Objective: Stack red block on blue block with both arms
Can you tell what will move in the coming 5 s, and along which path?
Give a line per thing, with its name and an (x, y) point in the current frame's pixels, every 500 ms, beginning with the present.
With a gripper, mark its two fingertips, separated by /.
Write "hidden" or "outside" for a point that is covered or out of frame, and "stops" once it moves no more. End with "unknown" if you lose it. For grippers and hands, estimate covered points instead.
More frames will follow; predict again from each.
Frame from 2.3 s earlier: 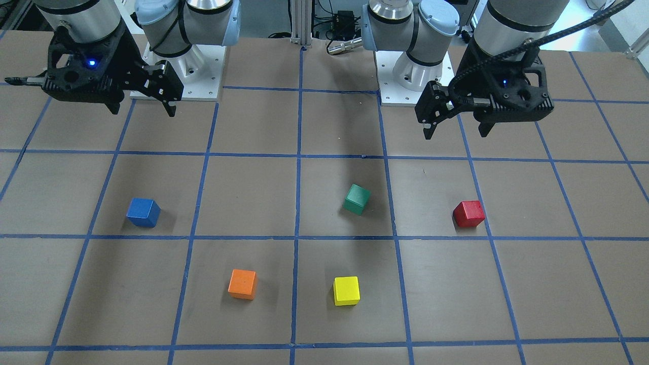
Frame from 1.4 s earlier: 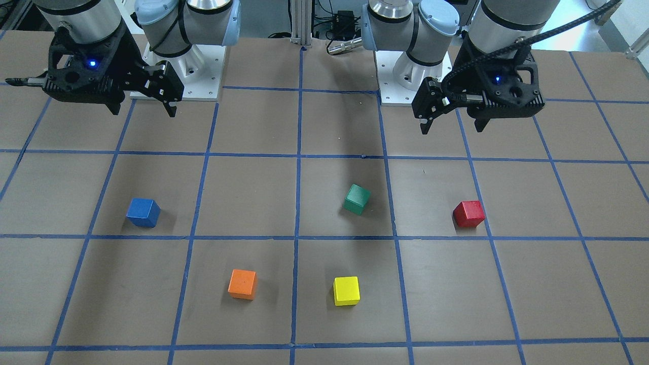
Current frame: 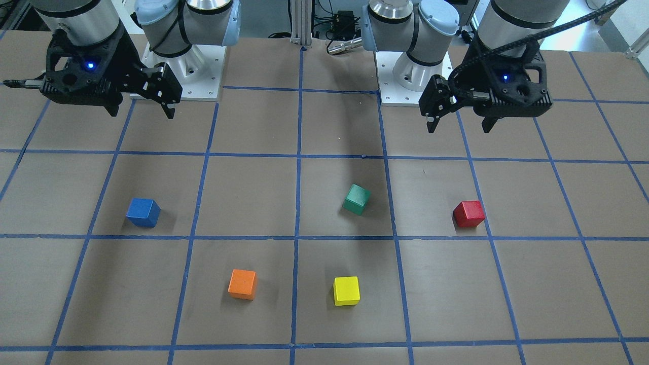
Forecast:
red block: (469, 214) (469, 214) (469, 214) (469, 214) (469, 214) (468, 214) (436, 213) (397, 213) (359, 212) (330, 220) (305, 231)
robot's left gripper: (482, 129)/(432, 129) (499, 132)/(449, 131) (532, 153)/(491, 155) (509, 191)/(474, 194) (484, 205)/(452, 206) (475, 212)/(453, 212) (475, 215)/(455, 214) (440, 207)/(418, 208) (369, 207)/(347, 208) (326, 216)/(305, 217) (310, 230)/(289, 232)

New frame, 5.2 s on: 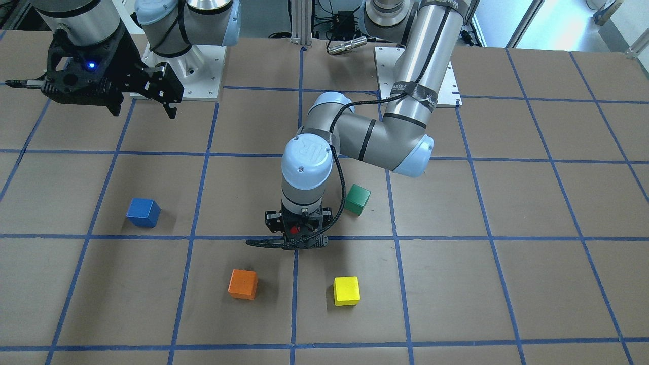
red block: (295, 235) (295, 236) (295, 236) (295, 236) (295, 236) (295, 236) (295, 236) (295, 236) (295, 236) (295, 236) (254, 228)
robot's left gripper: (308, 233)/(287, 235) (323, 233)/(286, 236) (386, 214)/(341, 215) (455, 150)/(404, 145) (468, 131)/(418, 126) (469, 124)/(420, 120) (473, 126)/(424, 123) stops
robot's right gripper: (173, 115)/(122, 113) (174, 125)/(124, 122) (177, 146)/(126, 144) (237, 199)/(190, 199) (294, 223)/(251, 227) (307, 226)/(268, 231) (310, 227)/(273, 232) (315, 224)/(279, 230) (314, 225)/(281, 231) (308, 228)/(287, 232) (291, 222)/(268, 225)

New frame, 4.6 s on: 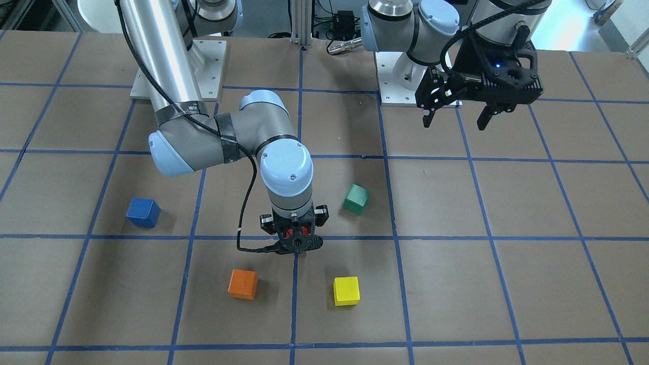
red block: (295, 236) (237, 225) (178, 213) (146, 207) (135, 205) (126, 203) (132, 202) stops
robot's right gripper: (307, 229)/(286, 232) (275, 217)/(251, 219) (199, 204)/(173, 204) (142, 197)/(116, 197) (136, 199)/(111, 198) (139, 197)/(115, 197) (145, 195)/(121, 195) (148, 195)/(125, 195) (147, 195)/(123, 195) (150, 194)/(115, 194) (137, 172)/(92, 171)

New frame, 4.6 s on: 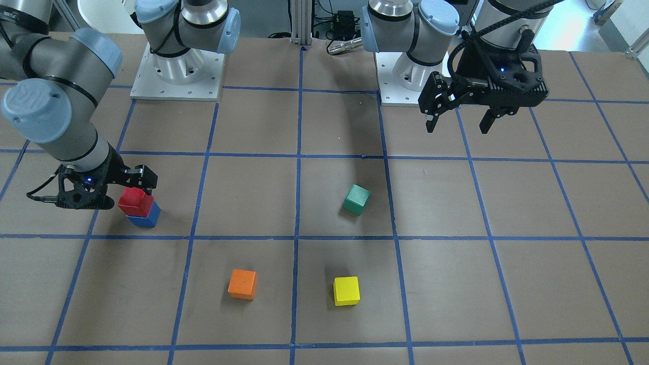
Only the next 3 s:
robot's right gripper: (149, 191)/(108, 190) (130, 163)/(83, 162) (158, 132)/(105, 129) (186, 125)/(133, 123) (181, 126)/(128, 125) stops

